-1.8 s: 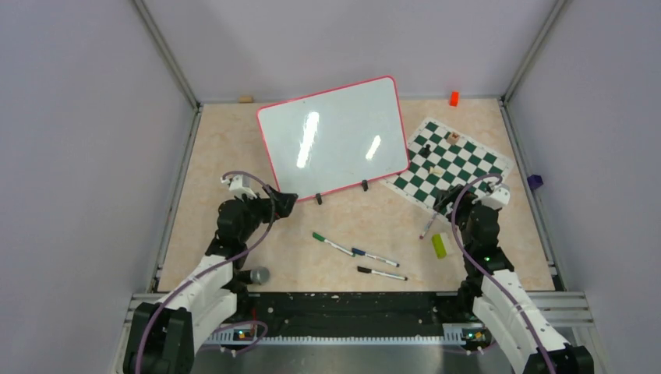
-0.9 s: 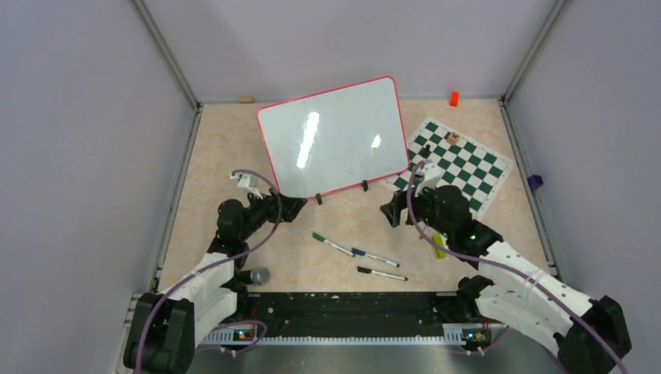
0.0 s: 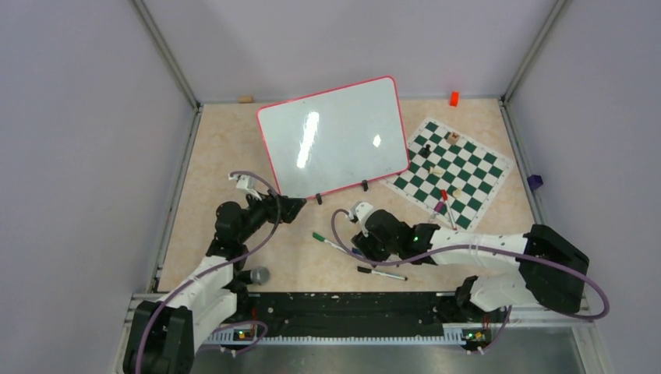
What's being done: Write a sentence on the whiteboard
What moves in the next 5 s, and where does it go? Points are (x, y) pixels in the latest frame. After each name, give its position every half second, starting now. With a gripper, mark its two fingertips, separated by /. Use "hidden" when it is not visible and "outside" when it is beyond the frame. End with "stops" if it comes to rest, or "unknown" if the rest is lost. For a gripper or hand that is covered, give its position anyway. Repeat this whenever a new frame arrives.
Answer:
blue marker: (375, 257) (373, 251) (371, 244) (365, 238) (357, 234) (350, 236) (344, 236) (343, 234) stops
blue marker cap: (358, 251) (358, 241) (357, 231) (352, 223) (346, 219) (338, 222) (332, 221) (332, 219) stops
robot's left gripper: (289, 197)/(305, 199) (289, 197)/(305, 199) (298, 198)/(312, 203) (311, 205)/(322, 213) (320, 210)/(328, 218) (332, 217)/(334, 223) (335, 216)/(337, 222) (336, 216)/(338, 221) (336, 218)/(338, 223) (336, 220)/(338, 223) (333, 213)/(336, 218)
robot's right gripper: (364, 255)/(375, 241) (364, 255)/(370, 249) (365, 240)/(366, 239) (364, 229)/(365, 229) (352, 226)/(353, 225) (340, 232)/(340, 231) (335, 227)/(336, 226) stops

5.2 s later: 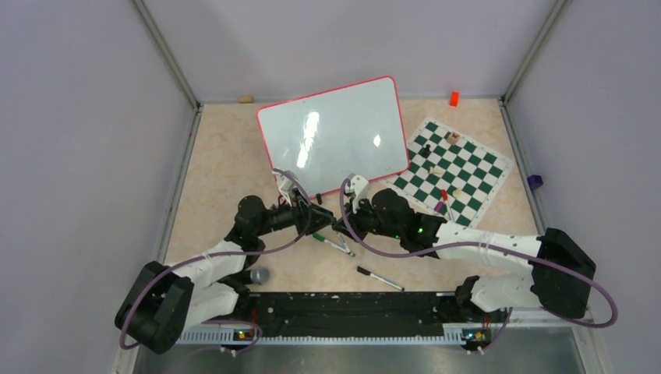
blue marker: (339, 232) (339, 231) (340, 226) (341, 206) (341, 198) (341, 198) (341, 198) (352, 207) (384, 215) (400, 225) (408, 234)
blue marker cap: (329, 216) hidden hidden (326, 186) (326, 187) (326, 187) (326, 187) (312, 182) (293, 185) hidden hidden
robot's left gripper: (333, 214)/(336, 218) (335, 218)/(336, 218) (334, 208)/(335, 208) (330, 184)/(330, 184) (328, 179)/(328, 179) (329, 180)/(328, 180) (327, 180)/(327, 180) (306, 170)/(306, 170) (293, 185)/(293, 185) (300, 223)/(301, 222) (298, 238)/(299, 238)
robot's right gripper: (334, 225)/(334, 224) (331, 228)/(337, 221) (343, 230)/(359, 215) (349, 209)/(356, 203) (341, 203)/(343, 200) (339, 197)/(340, 195) (338, 195)/(338, 195) (354, 209)/(355, 209) (386, 214)/(388, 214) (393, 221)/(396, 221) (401, 228)/(403, 228)

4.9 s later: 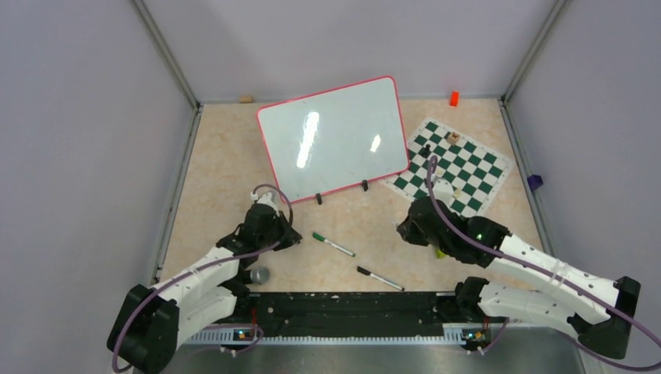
blue marker: (408, 233) (407, 236) (401, 233) (392, 226) (382, 217) (390, 195) (408, 210) (409, 213) (407, 211) (406, 207) (404, 206)
robot's left gripper: (298, 237)/(299, 236) (290, 237)/(308, 232) (286, 228)/(305, 225) (286, 225)/(304, 225) (277, 216)/(298, 214) (278, 208)/(297, 204) (261, 193)/(287, 190) (262, 201)/(285, 195) (258, 202)/(282, 197) (259, 200)/(284, 199) (253, 195)/(278, 192)
robot's right gripper: (401, 227)/(403, 228) (400, 234)/(402, 235) (390, 235)/(393, 235) (393, 241)/(395, 241) (371, 213)/(373, 213) (381, 190)/(383, 190) (400, 205)/(402, 205) (401, 209)/(403, 209) (398, 206)/(400, 205) (399, 199)/(401, 199) (397, 199)/(399, 199)

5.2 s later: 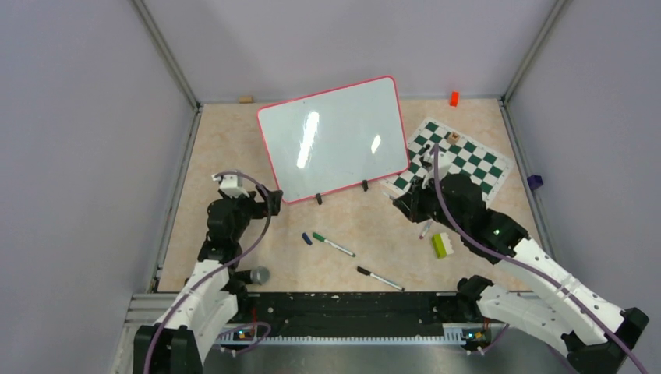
red-framed whiteboard: (335, 138) (335, 138) (335, 138) (335, 138) (335, 138) (335, 138) (335, 138) (335, 138) (339, 142) (344, 150) (347, 156)
blue marker: (403, 206) (398, 199) (394, 190) (391, 182) (387, 182) (385, 182) (384, 182) (387, 180) (392, 180) stops
robot's left gripper: (256, 192)/(280, 190) (258, 186)/(282, 187) (252, 191)/(277, 190) (243, 179)/(264, 175) (255, 153)/(268, 154) (259, 147)/(267, 148) (276, 144)/(282, 149) (280, 149)/(280, 149) (285, 152)/(285, 152) (288, 164)/(288, 164) (290, 166)/(290, 166)
robot's right gripper: (396, 200)/(398, 199) (391, 197)/(394, 196) (389, 187)/(392, 187) (383, 176)/(386, 175) (379, 177)/(381, 177) (377, 177)/(379, 176) (377, 176)/(379, 175) (380, 174)/(382, 173) (386, 174)/(389, 174) stops

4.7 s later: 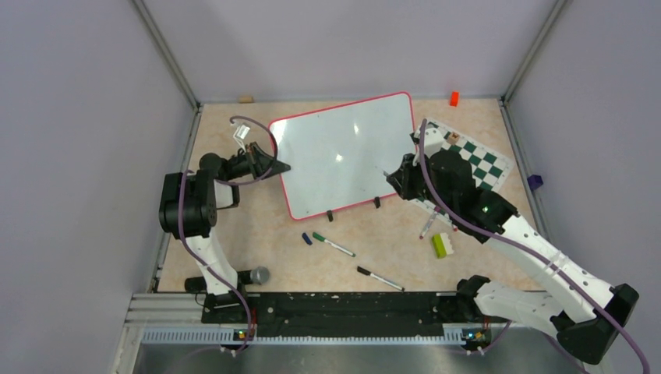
blue marker: (397, 181) (397, 181) (396, 182) (393, 179) (390, 174) (385, 166) (392, 174) (400, 184) (397, 187) (375, 177) (349, 164)
robot's left gripper: (290, 166)/(290, 166) (290, 169)/(290, 169) (288, 171)/(289, 176) (283, 168)/(287, 175) (275, 175)/(288, 182) (272, 178)/(286, 184) (269, 177)/(284, 183) stops
robot's right gripper: (390, 176)/(392, 175) (390, 176)/(392, 175) (389, 177)/(391, 176) (388, 177)/(391, 176) (386, 176)/(388, 175) (378, 162)/(380, 161) (367, 168)/(370, 168) (397, 181)/(400, 181) (396, 183)/(399, 183) (376, 176)/(379, 175) (341, 159)/(343, 158)

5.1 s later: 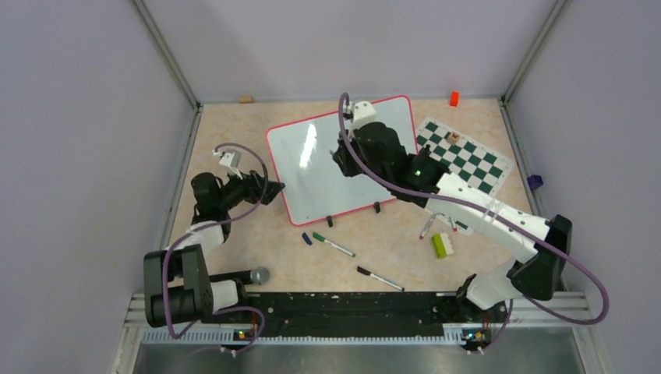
blue marker: (342, 159) (319, 154) (308, 141) hidden hidden hidden hidden hidden hidden hidden hidden
robot's left gripper: (266, 179)/(283, 183) (276, 171)/(286, 177) (281, 173)/(282, 173) stops
robot's right gripper: (335, 156)/(338, 155) (314, 152)/(317, 151) (303, 138)/(305, 137) (300, 141)/(302, 140) (293, 144)/(295, 143) (285, 142)/(288, 141) (285, 138)/(288, 137) (285, 141)/(287, 140) (285, 140)/(288, 139) (286, 147)/(288, 146) (286, 153)/(289, 152)

